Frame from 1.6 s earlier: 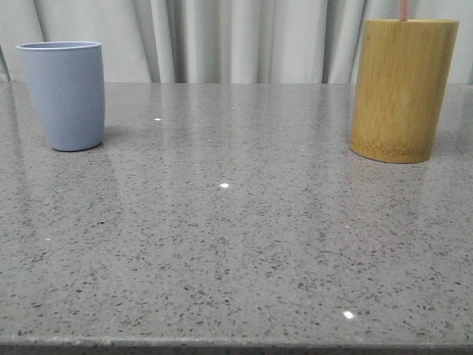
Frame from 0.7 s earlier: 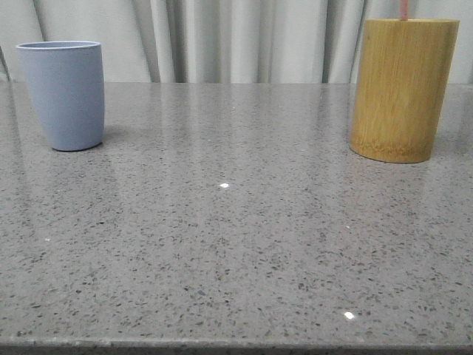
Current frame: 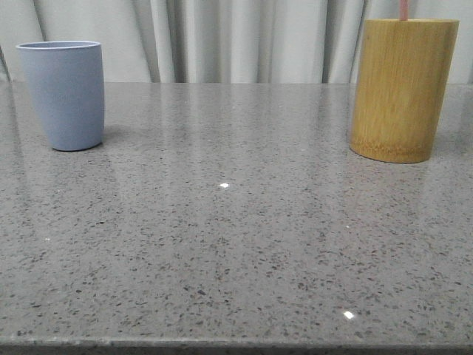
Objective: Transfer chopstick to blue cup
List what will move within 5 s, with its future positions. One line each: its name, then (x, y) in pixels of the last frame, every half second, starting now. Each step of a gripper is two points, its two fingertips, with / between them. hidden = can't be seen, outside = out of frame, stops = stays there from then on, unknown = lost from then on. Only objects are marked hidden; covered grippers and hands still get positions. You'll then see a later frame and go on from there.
blue cup: (67, 95) (67, 95) (67, 95) (67, 95) (67, 95) (66, 95) (66, 92) (95, 75) (181, 77) (200, 90) (197, 95)
black gripper: outside outside outside outside outside (13, 71)/(57, 69) (19, 72)/(40, 68) (48, 52)/(64, 48) (139, 52)/(155, 48) (161, 63)/(185, 60) (159, 67)/(196, 63)

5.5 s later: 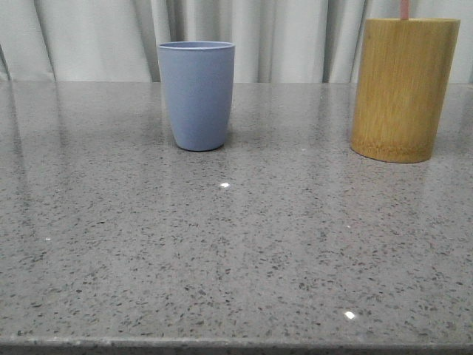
pink chopstick: (402, 46) (402, 46) (402, 46) (395, 45) (381, 43) hidden hidden hidden (211, 16) (212, 30) (223, 39)
bamboo holder: (401, 90) (401, 90) (401, 90) (396, 90) (386, 91) stops

